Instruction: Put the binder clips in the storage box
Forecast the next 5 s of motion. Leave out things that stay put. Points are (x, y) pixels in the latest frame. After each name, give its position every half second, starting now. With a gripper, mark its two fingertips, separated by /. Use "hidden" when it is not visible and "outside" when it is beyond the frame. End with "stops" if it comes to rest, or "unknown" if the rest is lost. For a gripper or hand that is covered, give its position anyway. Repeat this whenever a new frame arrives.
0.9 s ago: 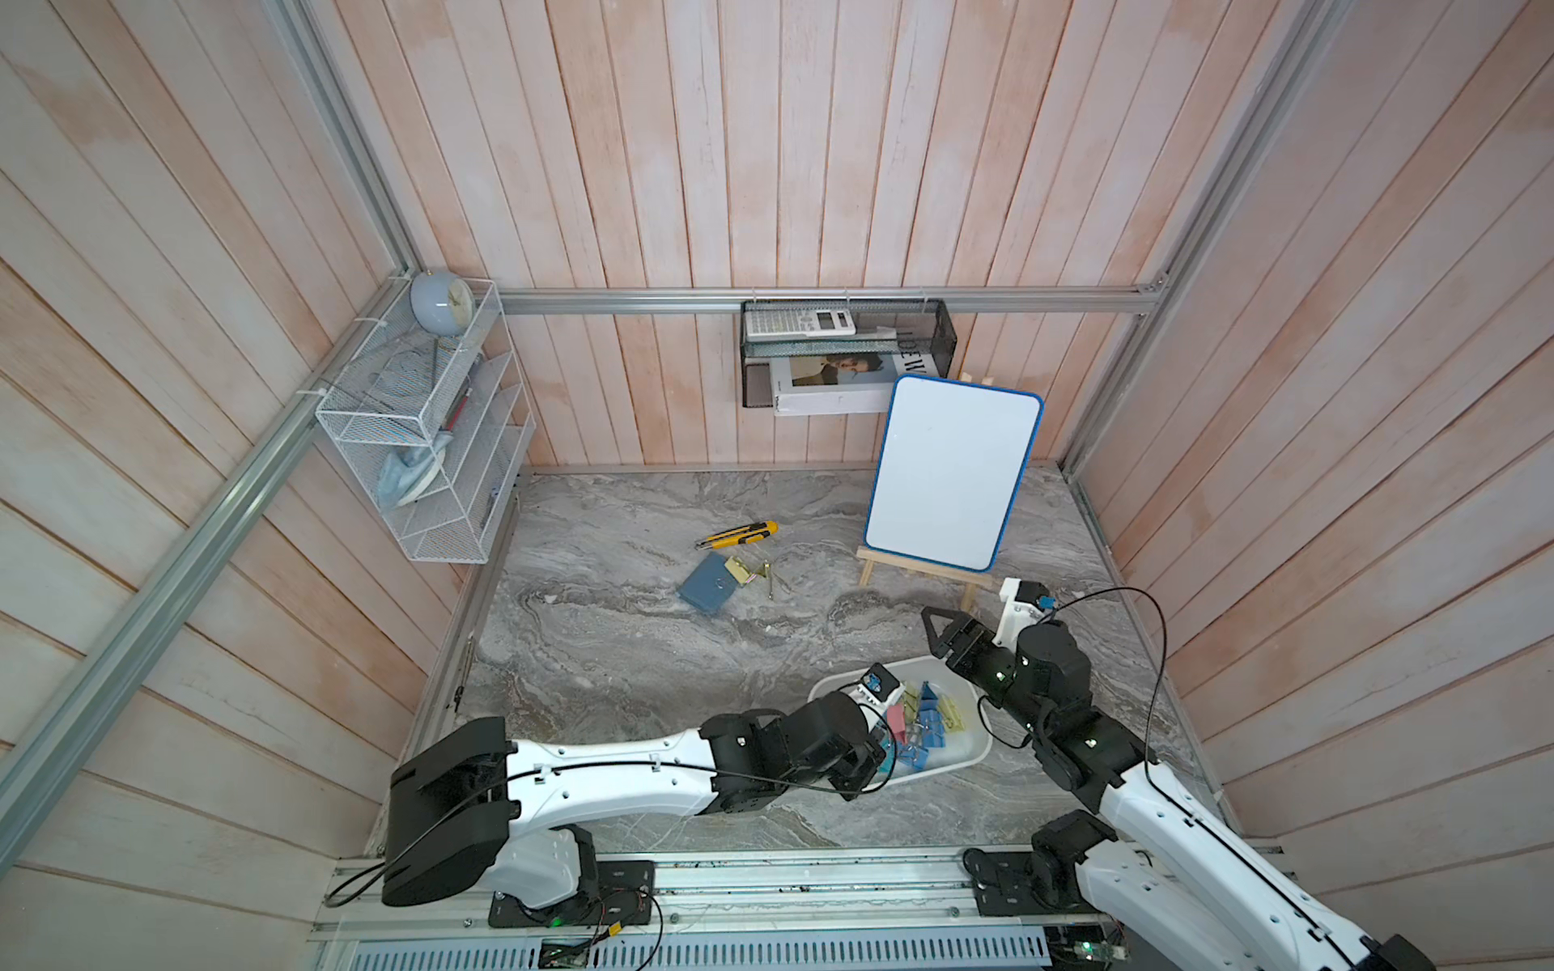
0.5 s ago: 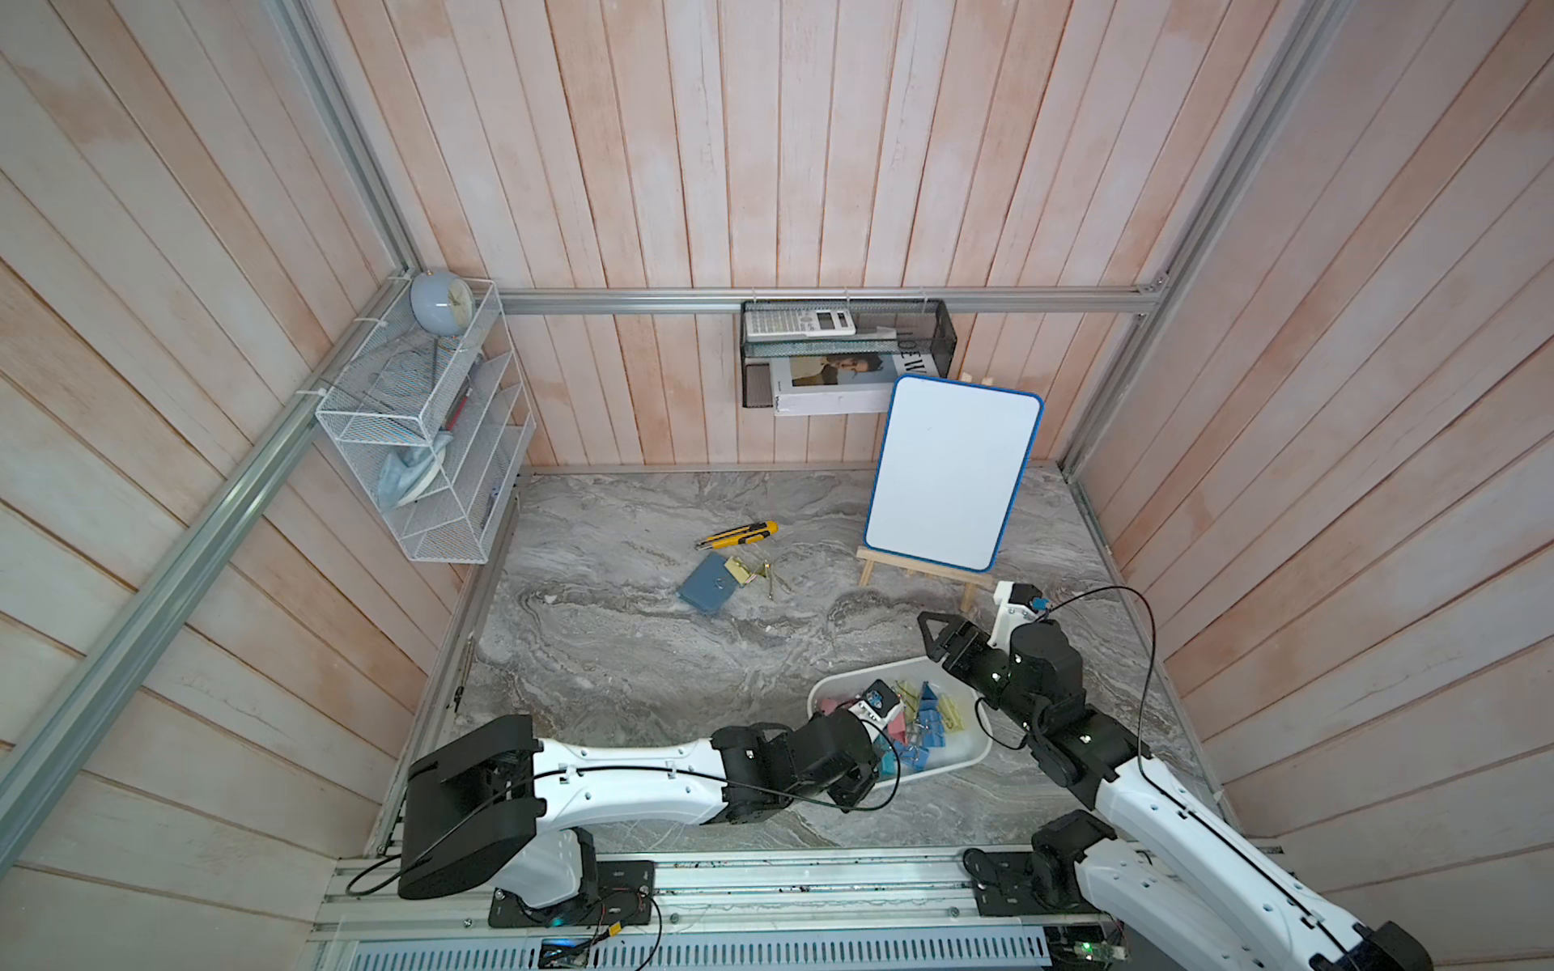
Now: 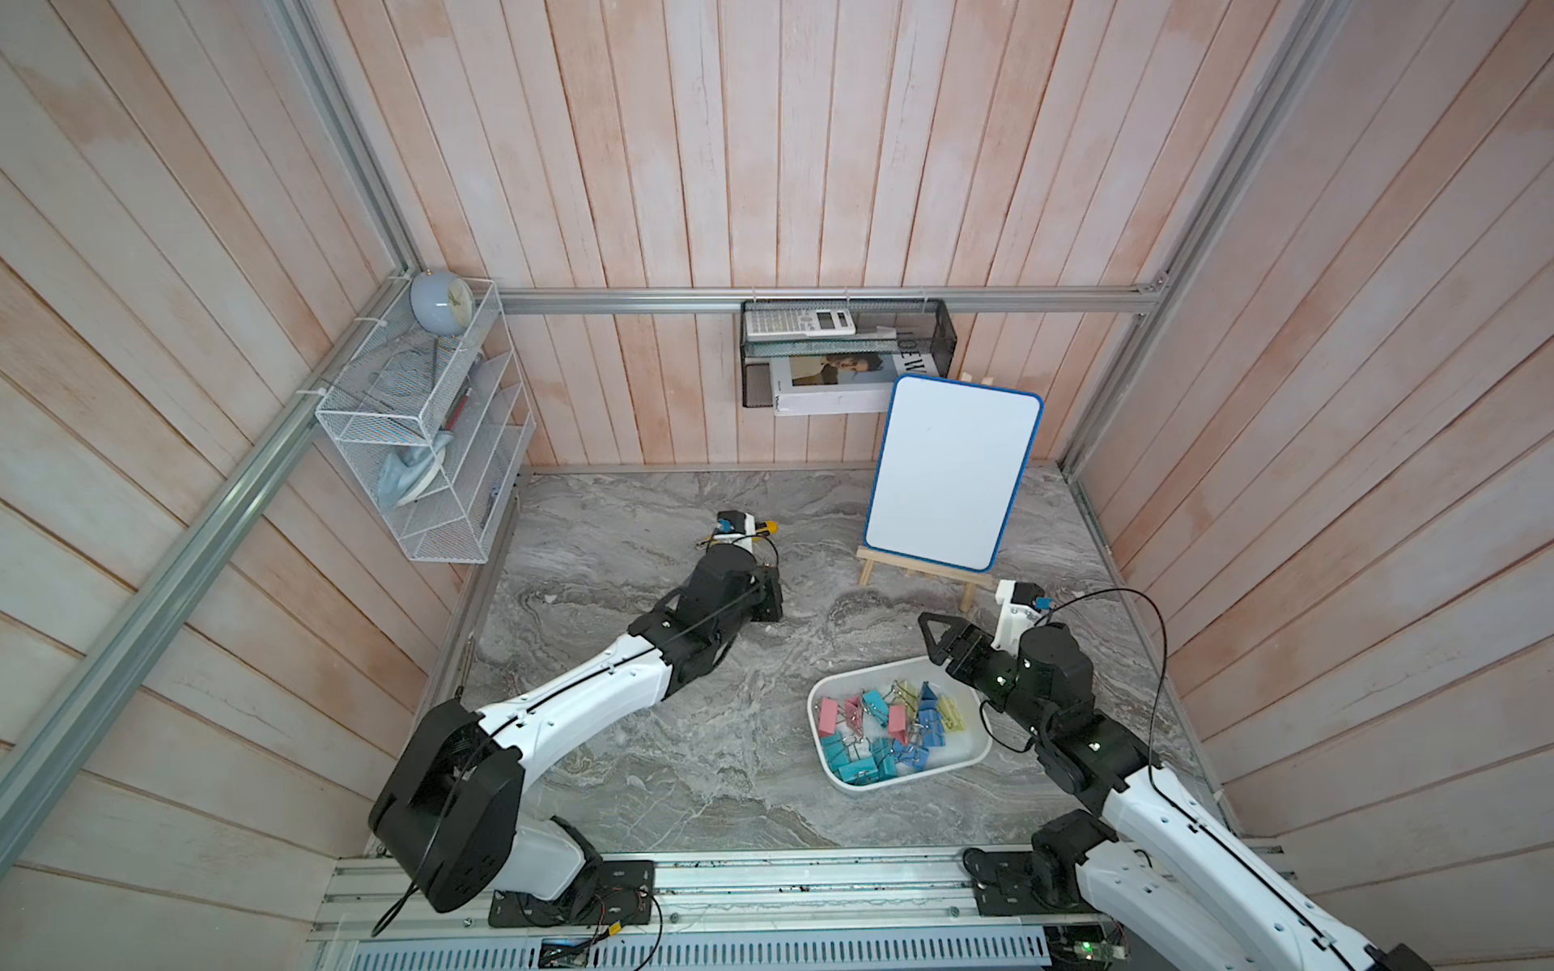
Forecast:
small yellow binder clip: hidden hidden hidden hidden hidden (867, 619) hidden hidden (962, 740) stops
robot's left gripper: (769, 575)/(780, 574) (754, 586)/(765, 584) (760, 591)/(776, 589) (772, 592)/(774, 591) (809, 592)/(812, 592) (905, 704)/(908, 707) (949, 721)/(951, 724) (945, 711)/(964, 733) (829, 563)/(861, 573) (697, 535)/(728, 527) (699, 557)/(742, 538)
robot's right gripper: (921, 616)/(949, 631) (920, 626)/(950, 636) (914, 633)/(946, 641) (920, 631)/(957, 642) (941, 627)/(977, 652) (961, 617)/(992, 646) (990, 627)/(1022, 660) (1016, 645)/(1050, 682) (986, 636)/(1019, 665) (898, 649)/(939, 660) (896, 644)/(938, 656)

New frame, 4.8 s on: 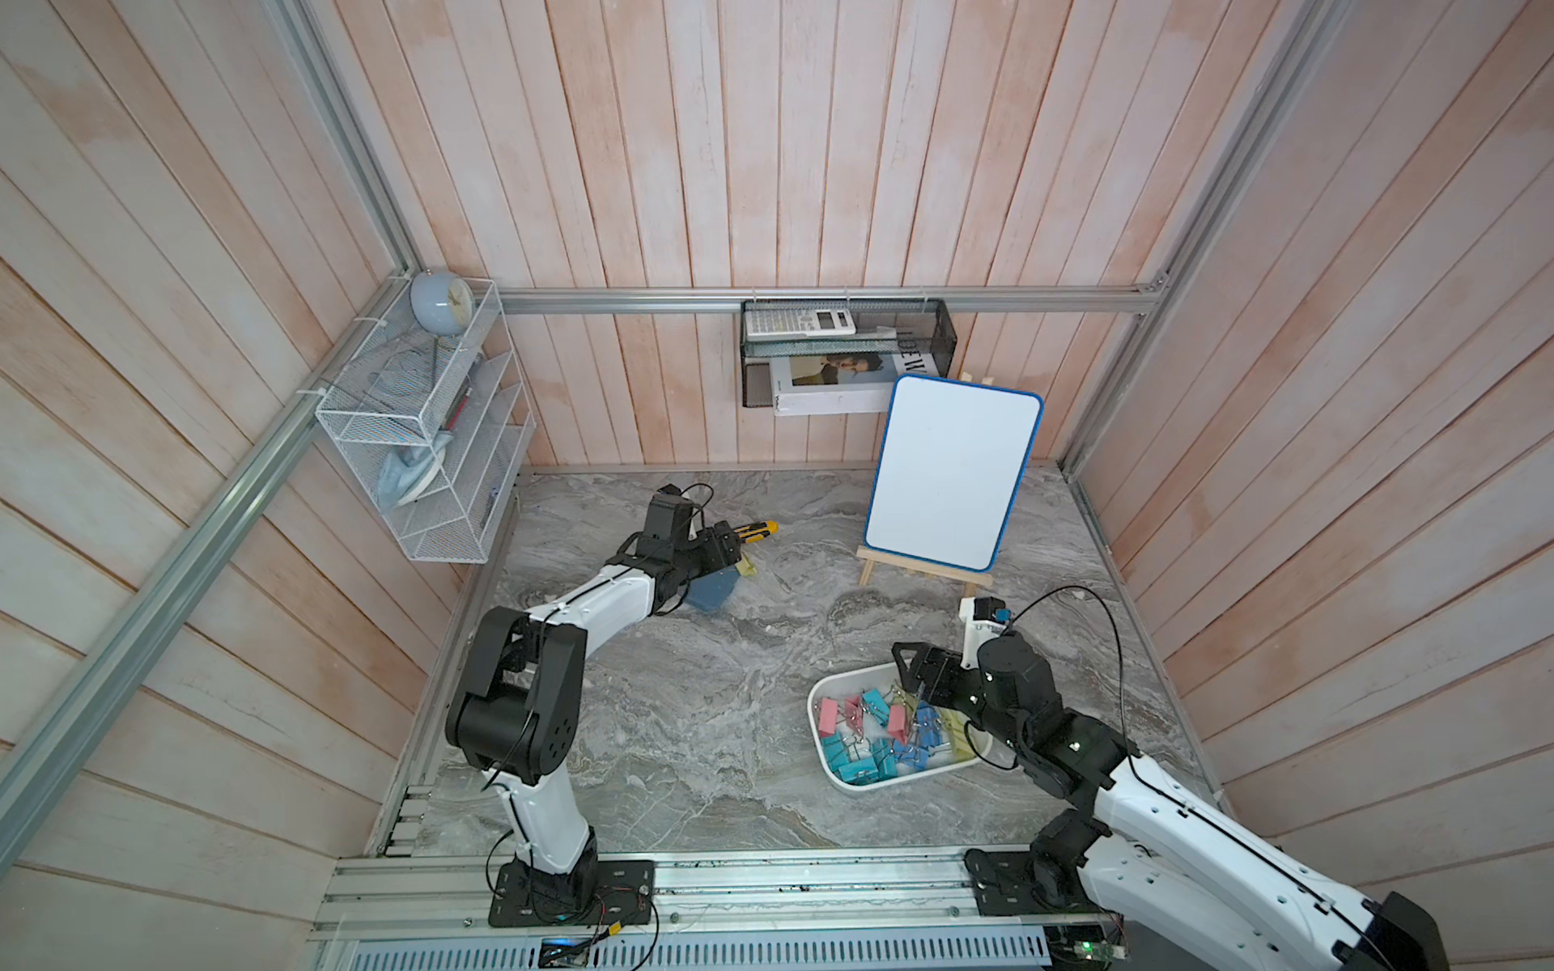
yellow binder clip: (741, 561) (741, 561) (743, 566) (767, 568) hidden hidden hidden (952, 709) stops
robot's left gripper: (697, 557)/(740, 540) (718, 540)/(745, 529) (736, 544)/(739, 543) (748, 548)/(750, 547) (874, 618)/(876, 619) (921, 691)/(924, 694) (967, 678)/(969, 680) (930, 632)/(961, 658) (579, 588)/(649, 575) (564, 600)/(626, 591) (544, 598)/(604, 582)
robot's right gripper: (894, 646)/(936, 657) (898, 643)/(940, 655) (906, 639)/(948, 652) (916, 631)/(956, 650) (953, 614)/(984, 644) (956, 616)/(986, 646) (986, 623)/(1014, 661) (988, 625)/(1022, 660) (1013, 616)/(1068, 646) (1006, 607)/(1069, 623) (992, 589)/(1054, 602)

